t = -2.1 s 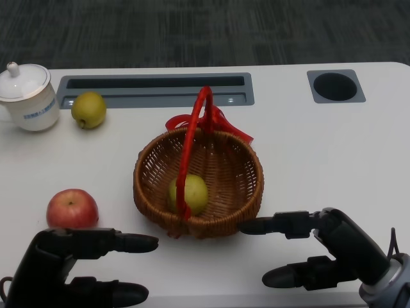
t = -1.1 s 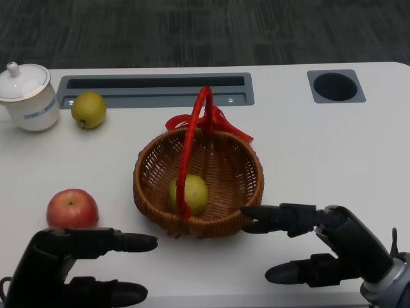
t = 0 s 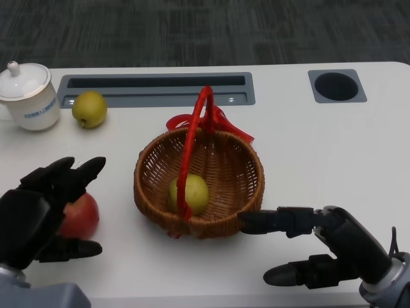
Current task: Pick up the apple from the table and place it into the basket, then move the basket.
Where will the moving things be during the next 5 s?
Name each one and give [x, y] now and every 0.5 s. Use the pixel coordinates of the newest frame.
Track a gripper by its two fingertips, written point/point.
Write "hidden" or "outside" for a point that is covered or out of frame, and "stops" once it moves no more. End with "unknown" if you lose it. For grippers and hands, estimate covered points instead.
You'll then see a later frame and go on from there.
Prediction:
red apple: [72, 216] [70, 216] [73, 210] [83, 206] [82, 186] [102, 155] [139, 143] [161, 156] [175, 187] stops
left gripper: [101, 248]/[104, 159] [92, 253]/[94, 169] [96, 244]/[96, 170] [104, 236]/[113, 181] [104, 217]/[114, 167] [126, 192]/[135, 141] [162, 185]/[174, 131] [180, 194]/[191, 135] [181, 207]/[187, 103] [165, 207]/[163, 99] [139, 212]/[134, 124]
right gripper: [264, 278]/[238, 217] [265, 278]/[239, 219] [265, 281]/[241, 222] [264, 283]/[240, 226] [264, 283]/[238, 227] [263, 284]/[237, 229] [261, 287]/[235, 231] [261, 288]/[235, 232] [264, 285]/[238, 229] [271, 271]/[243, 216] [273, 246]/[239, 196]

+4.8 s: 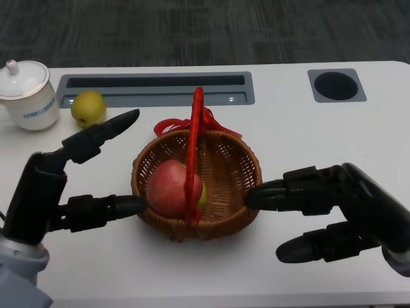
red apple: [174, 189] [174, 189] [174, 189] [179, 189] [191, 189] [184, 191] [184, 176] [186, 182] [187, 176] [186, 180] [221, 143]
wicker basket with red handle: [197, 182] [197, 182] [197, 182] [199, 181] [201, 180] [200, 176] [206, 164] [207, 166] [209, 163] [204, 160] [237, 130]
yellow-green pear: [186, 194] [186, 194] [186, 194] hidden hidden [191, 170] [199, 160] [199, 161] [202, 159] [193, 156] [225, 124]
left gripper: [146, 204]/[138, 112] [128, 223]/[127, 143] [120, 234]/[124, 162] [123, 234]/[128, 166] [125, 229]/[129, 162] [126, 221]/[129, 157] [124, 209]/[126, 152] [124, 202]/[127, 148] [125, 204]/[128, 152] stops
right gripper: [277, 253]/[246, 199] [267, 235]/[228, 192] [258, 225]/[216, 192] [250, 234]/[214, 201] [243, 247]/[215, 209] [243, 238]/[213, 204] [247, 219]/[213, 185] [253, 219]/[218, 189] [249, 219]/[216, 186] [252, 206]/[218, 178] [280, 179]/[265, 141]

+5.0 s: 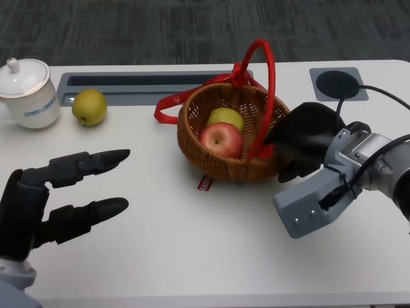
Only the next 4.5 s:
red apple: [221, 143] [249, 127] [277, 110] [303, 103] [309, 100] stops
wicker basket with red handle: [237, 130] [270, 117] [303, 104] [329, 99] [335, 100] stops
yellow-green pear: [225, 124] [261, 112] [298, 100] [325, 97] [333, 97] stops
left gripper: [127, 203]/[129, 152] [127, 218]/[129, 167] [126, 232]/[128, 182] [123, 246]/[127, 197] [127, 246]/[131, 197] [132, 236]/[138, 188] [138, 228]/[143, 181] [142, 222]/[148, 175] [144, 222]/[152, 175] [146, 221]/[155, 176]
right gripper: [280, 179]/[265, 141] [301, 161]/[287, 129] [322, 142]/[309, 118] [341, 145]/[329, 121] [349, 144]/[331, 116] [347, 150]/[325, 114] [342, 161]/[322, 118] [331, 175]/[311, 127] [290, 204]/[267, 155] [249, 232]/[223, 182]

